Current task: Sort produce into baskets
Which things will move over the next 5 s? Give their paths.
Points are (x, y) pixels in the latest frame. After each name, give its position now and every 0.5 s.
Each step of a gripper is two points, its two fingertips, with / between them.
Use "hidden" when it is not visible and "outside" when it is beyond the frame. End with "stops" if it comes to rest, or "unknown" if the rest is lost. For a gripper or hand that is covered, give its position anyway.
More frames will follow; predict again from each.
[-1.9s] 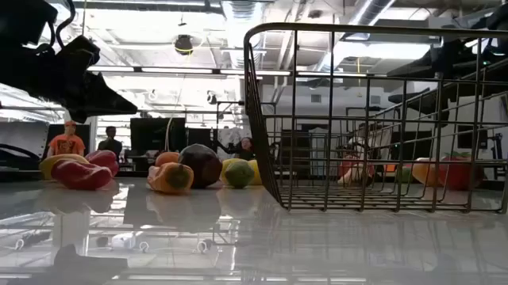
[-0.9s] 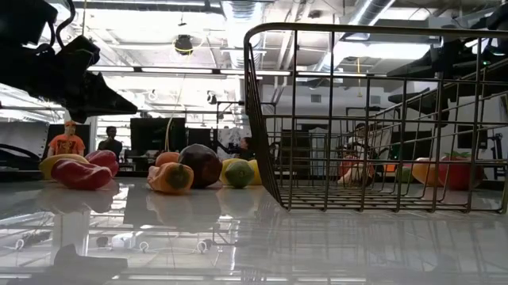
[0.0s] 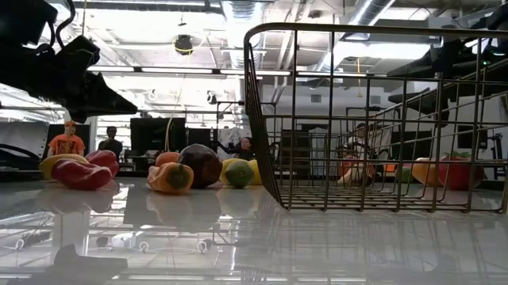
red chili pepper: (82, 174) (82, 174) (82, 174) (82, 174) (82, 174) (82, 174) (82, 174) (76, 173) (71, 172) (72, 165) (172, 90)
robot's left gripper: (136, 113)/(137, 113) (136, 113)/(137, 113) (140, 99)/(141, 98) (142, 93)/(143, 91) (143, 78)/(144, 76) (158, 70)/(158, 68) (178, 84)/(178, 79) (123, 130)/(114, 118) (93, 169)/(68, 167) (86, 182)/(67, 183) (185, 108)/(180, 105)
robot's right gripper: (387, 80)/(389, 102) (387, 80)/(389, 102) (387, 80)/(389, 102) (387, 78)/(389, 100) (387, 71)/(388, 98) (387, 52)/(389, 78) (360, 26)/(368, 48) outside/(357, 15) stops

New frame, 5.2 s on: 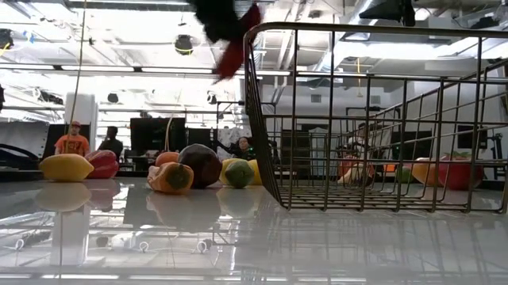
red chili pepper: (238, 44) (281, 117) (315, 177) stops
orange carrot: (171, 178) (171, 178) (171, 178) (171, 178) (173, 172) (186, 143) (199, 113) (238, 112) (316, 152) (353, 175) (356, 180)
robot's left gripper: (256, 49)/(257, 44) (307, 42)/(315, 30) (273, 71)/(287, 44) (197, 115)/(187, 108) (200, 147)/(180, 147) (176, 185)/(149, 186) (179, 161)/(168, 161) (264, 77)/(264, 73) (297, 63)/(309, 48) (220, 103)/(217, 98) (211, 132)/(195, 134)
robot's right gripper: outside/(359, 19) outside/(357, 20) (353, 1)/(358, 23) (347, 10)/(353, 30) (346, 6)/(351, 28) (346, 4)/(351, 27) stops

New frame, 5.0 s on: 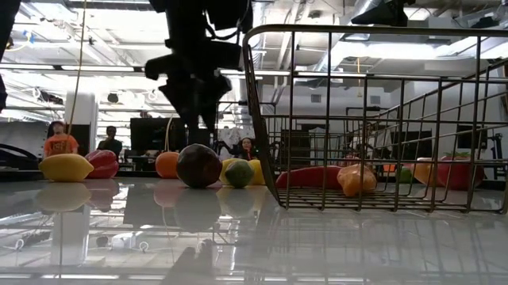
dark purple round fruit: (198, 165) (196, 166) (186, 166) (214, 120) (281, 80) (286, 100) (295, 164) stops
robot's left gripper: (211, 132)/(195, 134) (201, 157)/(173, 162) (200, 162)/(182, 167) (222, 115)/(219, 120) (280, 78)/(293, 70) (279, 80)/(297, 67) (243, 96)/(256, 89) (219, 144)/(224, 140) (234, 156)/(236, 156) (227, 167)/(232, 165) (239, 157)/(243, 154)
robot's right gripper: (348, 1)/(352, 25) (348, 2)/(352, 25) (348, 2)/(352, 25) (348, 2)/(352, 25) (348, 1)/(352, 25) (348, 1)/(352, 25) (348, 3)/(352, 26) (348, 4)/(353, 28) (350, 11)/(356, 33) stops

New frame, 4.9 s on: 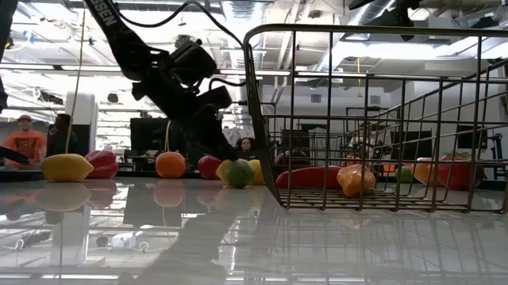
yellow lemon: (234, 172) (234, 172) (236, 172) (244, 172) (221, 153) (250, 94) (276, 103) (294, 139) hidden hidden hidden
green lime: (239, 174) (239, 174) (236, 174) (221, 173) (211, 173) (211, 174) (210, 173) (209, 174) (210, 174) (208, 174) (200, 174)
robot's left gripper: (233, 163)/(237, 161) (232, 146)/(236, 143) (242, 165)/(243, 165) (239, 171)/(239, 172) (225, 148)/(225, 147) (253, 91)/(256, 87) (278, 97)/(285, 90) (270, 94)/(281, 83) (215, 113)/(224, 101) (193, 147)/(217, 138) (187, 178)/(216, 173)

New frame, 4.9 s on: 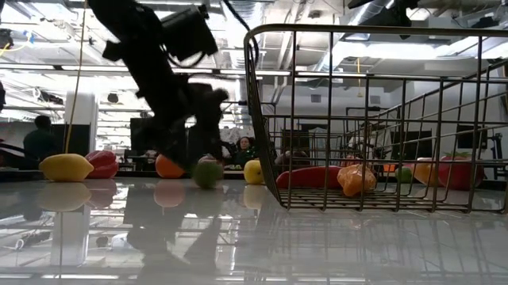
green lime: (207, 174) (170, 173) (179, 173) (184, 173) (195, 165) (225, 121) (277, 97) (289, 153) hidden hidden hidden
robot's left gripper: (189, 170)/(218, 162) (174, 187)/(201, 185) (161, 181)/(167, 183) (175, 175)/(181, 179) (187, 173)/(192, 174) (212, 116)/(222, 111) (276, 102)/(286, 92) (272, 109)/(290, 97) (205, 121)/(216, 116) (102, 140)/(111, 145) (74, 143)/(76, 151)

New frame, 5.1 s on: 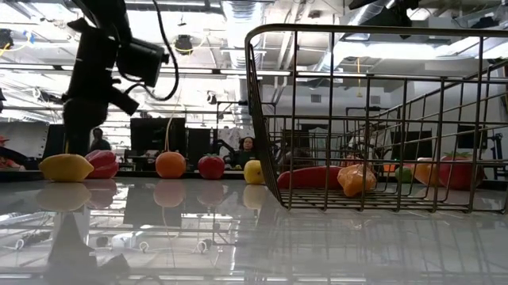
yellow lemon: (66, 168) (62, 168) (60, 168) (127, 146) (233, 98) (277, 92) hidden hidden hidden hidden hidden
red tomato: (211, 167) (211, 167) (211, 167) (211, 167) (211, 167) (211, 167) (211, 167) (211, 167) (211, 167) (201, 166) (169, 165)
robot's left gripper: (72, 144)/(72, 152) (59, 156)/(61, 162) (52, 164)/(54, 169) (109, 152)/(114, 152) (235, 97)/(244, 86) (274, 97)/(286, 86) (269, 104)/(287, 88) (182, 128)/(200, 127) (195, 144)/(213, 141) (207, 165)/(225, 164) (200, 162)/(218, 163)
robot's right gripper: (350, 11)/(356, 32) (350, 11)/(356, 32) (350, 11)/(356, 32) (350, 11)/(356, 32) (350, 11)/(356, 32) (351, 15)/(357, 35) (352, 19)/(359, 39) (351, 19)/(358, 40) (343, 33)/(351, 51) stops

